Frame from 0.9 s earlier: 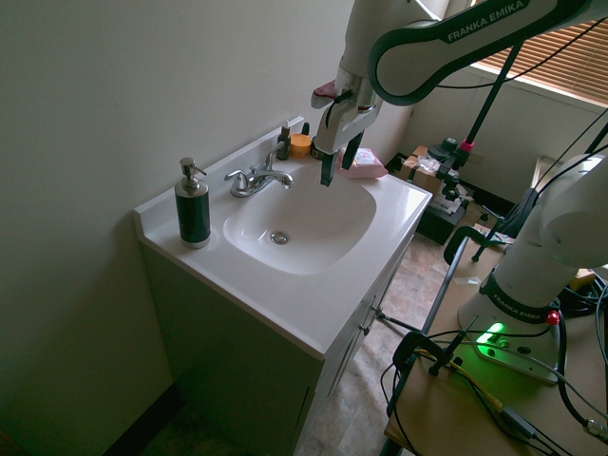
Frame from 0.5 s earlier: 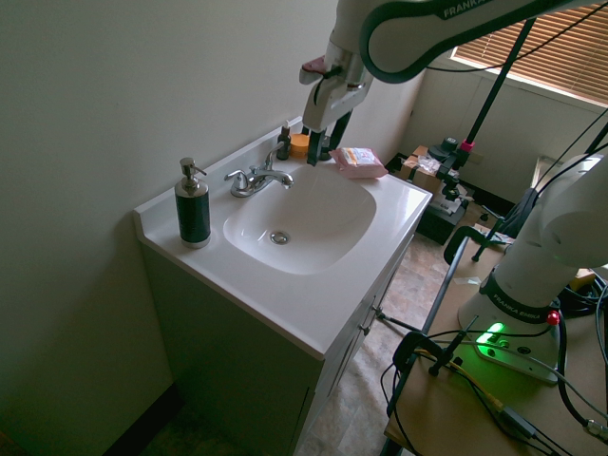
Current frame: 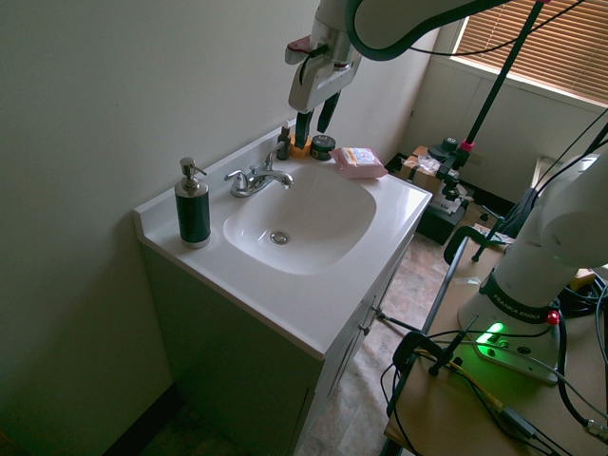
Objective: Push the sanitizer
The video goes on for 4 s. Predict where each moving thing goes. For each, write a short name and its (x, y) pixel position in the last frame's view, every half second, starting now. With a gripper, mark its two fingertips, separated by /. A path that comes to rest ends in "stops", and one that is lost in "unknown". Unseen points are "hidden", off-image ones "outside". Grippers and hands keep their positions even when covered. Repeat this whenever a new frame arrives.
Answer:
robot gripper: (299, 148)/(320, 132) (249, 139)/(273, 120) (215, 148)/(237, 132) (183, 157)/(203, 145) (183, 160)/(197, 152) (187, 162)/(194, 159) (186, 166)/(191, 164) (188, 169)/(192, 167) (187, 162)/(191, 161)

